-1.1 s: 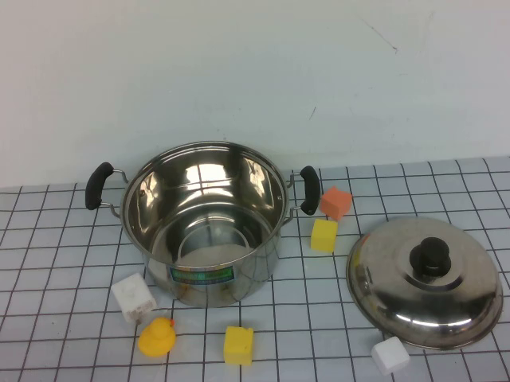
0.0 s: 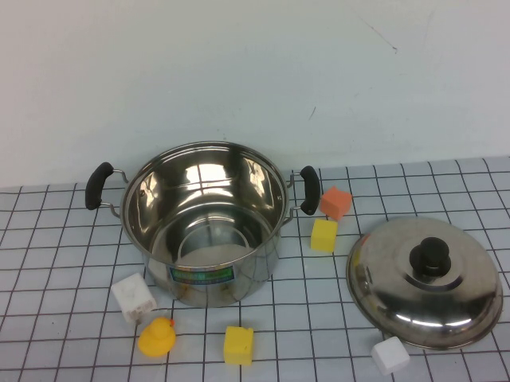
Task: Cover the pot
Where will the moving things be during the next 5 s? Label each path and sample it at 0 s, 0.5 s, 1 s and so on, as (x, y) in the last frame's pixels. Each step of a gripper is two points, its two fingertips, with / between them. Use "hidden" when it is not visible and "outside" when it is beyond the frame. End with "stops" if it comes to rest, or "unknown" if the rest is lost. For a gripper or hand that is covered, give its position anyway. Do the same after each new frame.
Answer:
steel pot lid with black knob: (425, 283) (425, 283) (425, 283) (425, 283) (425, 283) (425, 283) (427, 245) (429, 151) (261, 158) (198, 186) (209, 204)
robot's right gripper: outside outside outside (484, 181)/outside (430, 237)/(469, 230) (411, 258)/(446, 253) (431, 255)/(456, 253) (505, 101)/outside (234, 105)/(259, 90) (166, 144)/(187, 129) (179, 164)/(199, 150)

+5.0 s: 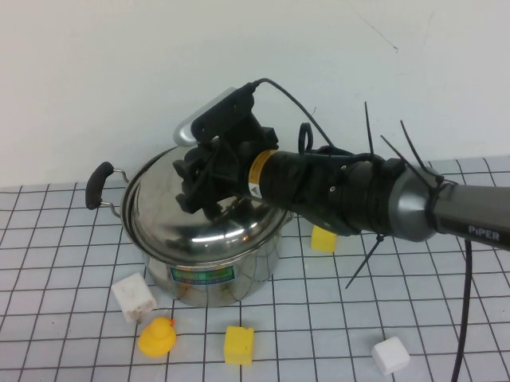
robot's right gripper: (179, 164)/(199, 150) (174, 154)/(194, 139) (176, 160)/(196, 146) (176, 165)/(195, 150) (174, 164)/(193, 149) (171, 160)/(200, 139) (280, 64)/(287, 59) (482, 216)/(482, 216) outside outside outside

